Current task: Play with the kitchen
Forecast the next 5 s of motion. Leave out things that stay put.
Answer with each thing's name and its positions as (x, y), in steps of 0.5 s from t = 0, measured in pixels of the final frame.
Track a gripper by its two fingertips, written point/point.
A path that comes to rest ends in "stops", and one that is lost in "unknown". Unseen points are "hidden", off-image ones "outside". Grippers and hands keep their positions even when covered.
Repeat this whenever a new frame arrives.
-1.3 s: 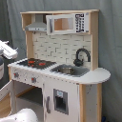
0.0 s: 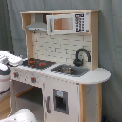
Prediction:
gripper: (11, 52)/(20, 56) (13, 58)/(23, 61) (16, 67)/(25, 70) (24, 76)/(33, 78) (29, 80)/(37, 82) (31, 78)/(36, 79) (34, 79)/(34, 79) stops

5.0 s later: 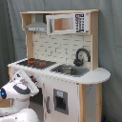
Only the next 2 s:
gripper: (34, 79)/(34, 79) (34, 79)/(34, 79) (34, 79)/(34, 79) (33, 79)/(33, 79) (31, 74)/(35, 84)

